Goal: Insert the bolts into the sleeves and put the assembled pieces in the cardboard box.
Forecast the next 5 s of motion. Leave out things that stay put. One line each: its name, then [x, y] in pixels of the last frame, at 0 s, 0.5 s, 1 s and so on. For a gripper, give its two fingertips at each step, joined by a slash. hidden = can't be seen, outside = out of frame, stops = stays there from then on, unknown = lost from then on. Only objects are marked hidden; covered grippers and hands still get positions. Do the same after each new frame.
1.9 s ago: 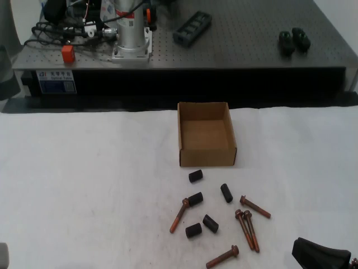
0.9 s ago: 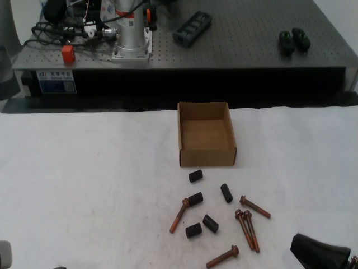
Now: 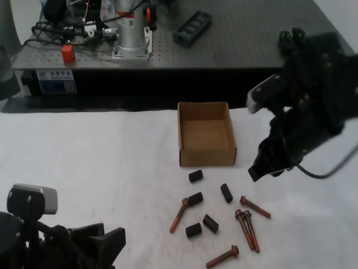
rusty bolt: [255, 207] [255, 207] [255, 207] [275, 175] [298, 173] [313, 200] [309, 200] [300, 193] [274, 162] [249, 132] [234, 123]
black sleeve: [194, 230] [194, 230] [194, 230] [194, 230] [194, 230] [194, 230] [194, 230] [196, 225] [210, 200] [224, 175] [229, 169]
left gripper: [123, 235]/[101, 229] [124, 237]/[103, 230] [124, 237]/[103, 230] [160, 218]/[144, 201] [189, 216]/[178, 197] [199, 231]/[192, 219] [196, 235]/[191, 222] [198, 233]/[194, 220] [215, 207]/[210, 196] [232, 181]/[225, 172] [238, 174]/[231, 166]
right gripper: [263, 173]/[276, 174] [246, 207]/[257, 207] [249, 211]/[256, 202] [268, 174]/[275, 168] [290, 170]/[298, 164] [305, 196]/[314, 190] [301, 194]/[310, 189] [293, 186]/[301, 181] [269, 153]/[276, 149] [245, 121]/[251, 117] [231, 112]/[237, 108]

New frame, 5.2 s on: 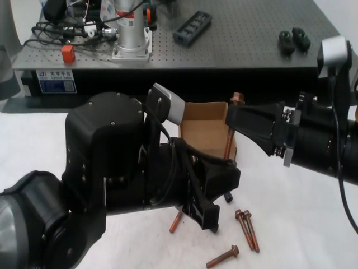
rusty bolt: [232, 126] [238, 122] [239, 121] [238, 125] [228, 130] [213, 115] [214, 107] [216, 129] [216, 135] [223, 137] [223, 141]
rusty bolt: [252, 230] [252, 230] [252, 230] [252, 230] [252, 230] [252, 230] [252, 230] [252, 230] [255, 230] [267, 225] [286, 197]
black sleeve: [228, 172] [230, 164] [231, 162] [231, 167] [224, 150] [214, 109] [214, 102] [217, 124] [217, 132] [223, 137] [223, 138]
left gripper: [237, 177]/[230, 169] [239, 169]/[232, 161] [240, 167]/[233, 159] [239, 172]/[232, 164] [233, 152]/[226, 145] [217, 109]/[216, 105] [211, 104]/[218, 102] [213, 127]/[221, 125] [210, 134]/[220, 131] [205, 128]/[219, 124] [192, 91]/[212, 89]
right gripper: [228, 115]/[235, 111] [234, 111]/[241, 108] [235, 110]/[241, 107] [234, 114]/[240, 111] [242, 120]/[248, 114] [273, 136]/[278, 128] [289, 180]/[295, 171] [267, 216]/[276, 205] [250, 228]/[260, 225] [263, 224]/[271, 222] [281, 195]/[290, 192]

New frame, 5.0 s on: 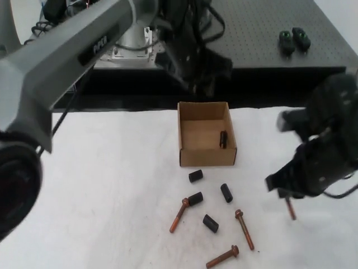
rusty bolt: [286, 197] [313, 198] [319, 201] [319, 202] [310, 187] [269, 112] [233, 67] [235, 89] [233, 91] [233, 92] [229, 101]
black sleeve: [195, 199] [195, 199] [195, 199] [195, 200] [196, 201] hidden [225, 144] [227, 138] [227, 139] [228, 139] [227, 131]
left gripper: [192, 91]/[212, 89] [212, 157]/[231, 164] [204, 192]/[205, 190] [199, 206]/[190, 194] [202, 197]/[196, 185] [216, 148]/[212, 139] [233, 153]/[226, 144] [235, 146]/[228, 138] [234, 146]/[228, 138] [236, 146]/[229, 137] [235, 136]/[228, 129]
right gripper: [281, 195]/[290, 192] [307, 193]/[316, 189] [312, 195]/[321, 191] [311, 196]/[320, 192] [304, 180]/[312, 177] [264, 102]/[271, 99] [227, 53]/[234, 51] [230, 77]/[238, 74] [229, 78]/[236, 75] [228, 78]/[235, 76] [228, 85]/[234, 80]

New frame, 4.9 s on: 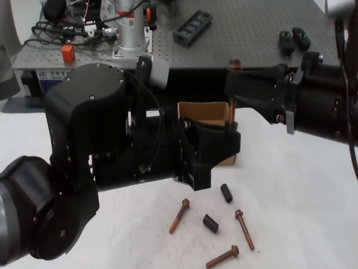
rusty bolt: [233, 96] [216, 123] [219, 109] [219, 110] [217, 121] [215, 132] [214, 137] stops
rusty bolt: [244, 229] [244, 229] [244, 229] [245, 228] [245, 227] [246, 227] [264, 211] [299, 182] [307, 200] [307, 220] [306, 218]
black sleeve: [230, 134] [217, 117] [219, 105] [219, 107] [217, 118] [215, 129] [214, 134] stops
left gripper: [238, 141]/[230, 133] [226, 117]/[220, 112] [219, 108]/[223, 104] [208, 104]/[217, 101] [194, 105]/[207, 101] [181, 107]/[196, 102] [194, 159]/[200, 148] [209, 202]/[205, 189] [203, 176]/[195, 167] [202, 178]/[194, 166] [200, 184]/[193, 172]
right gripper: [227, 83]/[234, 80] [230, 95]/[234, 82] [275, 152]/[286, 144] [283, 186]/[295, 180] [266, 204]/[277, 199] [249, 222]/[258, 218] [260, 212]/[268, 208] [293, 180]/[302, 177] [301, 197]/[310, 193] [301, 217]/[310, 213] [299, 215]/[308, 212]

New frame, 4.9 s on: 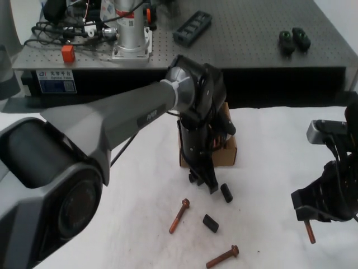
rusty bolt: [306, 219] [304, 218] [289, 132] [259, 77] [243, 68] [240, 77] [238, 79] [224, 93] [211, 108] [204, 124] [198, 141]
black sleeve: [196, 176] [196, 178] hidden [232, 111] [233, 115] [236, 118] [232, 111] [222, 109] [211, 106] [204, 121] [197, 140]
left gripper: [200, 184]/[193, 171] [198, 186]/[194, 174] [206, 142]/[202, 132] [228, 122]/[222, 112] [241, 124]/[235, 113] [243, 125]/[237, 115] [239, 117]/[233, 109] [224, 113]/[224, 109] [209, 110]/[215, 109] [196, 100]/[207, 101] [183, 89]/[200, 92]
right gripper: [299, 215]/[308, 212] [298, 215]/[307, 211] [283, 127]/[291, 124] [253, 69]/[261, 66] [237, 58]/[244, 56] [235, 68]/[242, 65] [241, 76]/[248, 73] [266, 117]/[275, 113] [291, 159]/[302, 153] [271, 182]/[283, 177] [241, 201]/[253, 197]

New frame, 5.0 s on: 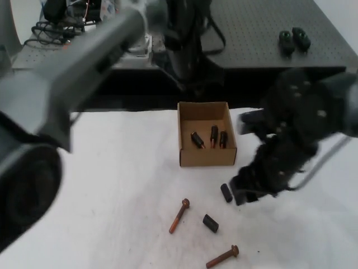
rusty bolt: [180, 216] [180, 216] [180, 216] [180, 216] [183, 206] [206, 142] [222, 103] [224, 105] [224, 108] [220, 111] hidden
black sleeve: [227, 193] [227, 193] [239, 181] hidden hidden [219, 211] [220, 181] [221, 144] [222, 128] [218, 115] [210, 128]
left gripper: [183, 89]/[200, 92] [164, 137]/[176, 139] [169, 186]/[180, 190] [178, 210]/[188, 217] [180, 203]/[189, 208] [208, 132]/[208, 130] [228, 90]/[222, 84] [230, 91]/[224, 85] [225, 111]/[219, 102] [211, 154]/[201, 141] [198, 187]/[184, 171]
right gripper: [241, 201]/[253, 197] [229, 199]/[238, 195] [237, 186]/[245, 183] [261, 188]/[269, 185] [266, 193]/[274, 188] [234, 207]/[241, 199] [213, 187]/[221, 180] [214, 149]/[223, 143] [216, 132]/[224, 127] [213, 118]/[222, 116] [206, 131]/[214, 130]

